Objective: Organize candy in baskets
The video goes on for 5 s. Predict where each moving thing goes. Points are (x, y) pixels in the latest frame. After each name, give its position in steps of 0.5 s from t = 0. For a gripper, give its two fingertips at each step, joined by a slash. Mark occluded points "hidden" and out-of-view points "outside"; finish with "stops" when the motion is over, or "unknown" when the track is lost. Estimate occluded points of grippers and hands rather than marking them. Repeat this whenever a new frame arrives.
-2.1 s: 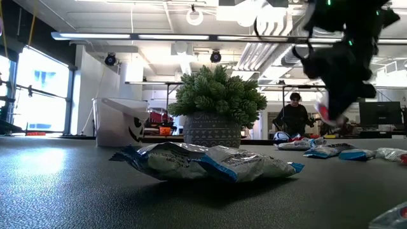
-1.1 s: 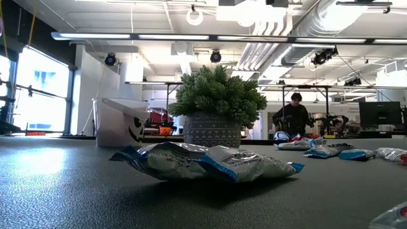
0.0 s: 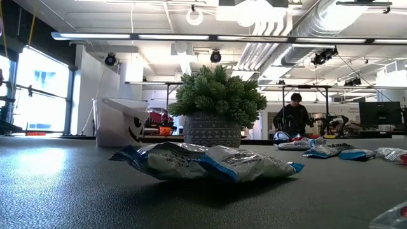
black robot gripper: outside outside outside outside (266, 19)/(268, 20) (278, 19)/(281, 20) (313, 51)/(325, 56) (357, 106)/(383, 116) (376, 139)/(403, 143) (386, 152)/(406, 154) (391, 155)/(405, 157)

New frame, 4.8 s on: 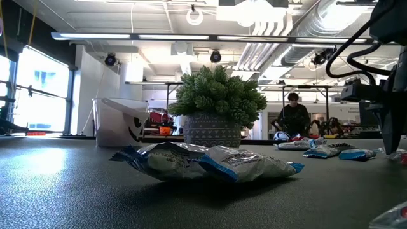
silver and blue candy packet: (393, 153) (392, 150) (333, 69) hidden hidden hidden hidden hidden hidden hidden hidden
black robot gripper: (389, 156)/(406, 157) (394, 154)/(401, 156) (329, 71)/(336, 73) outside outside outside outside outside outside outside outside

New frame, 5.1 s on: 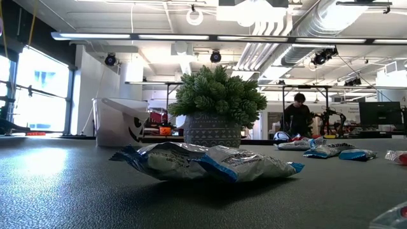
red candy in clear wrapper: (401, 158) (401, 158) (401, 158) (401, 158) (401, 158) (402, 156) (404, 150) (350, 89) hidden hidden hidden
black robot gripper: outside outside outside (324, 4)/(339, 18) (380, 43)/(393, 47) outside (406, 154)/(406, 158) (354, 90)/(360, 95) outside outside outside

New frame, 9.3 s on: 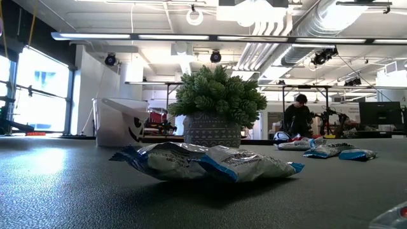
green candy in clear wrapper: (398, 218) (398, 218) (398, 218) (398, 218) (398, 218) (398, 218) (400, 206) (370, 160) (317, 97) (263, 33) hidden
black robot gripper: outside outside outside outside (406, 130)/(406, 137) (387, 132)/(394, 138) (388, 180)/(398, 189) (366, 170)/(373, 180) (312, 102)/(317, 109) (258, 33)/(261, 38) outside

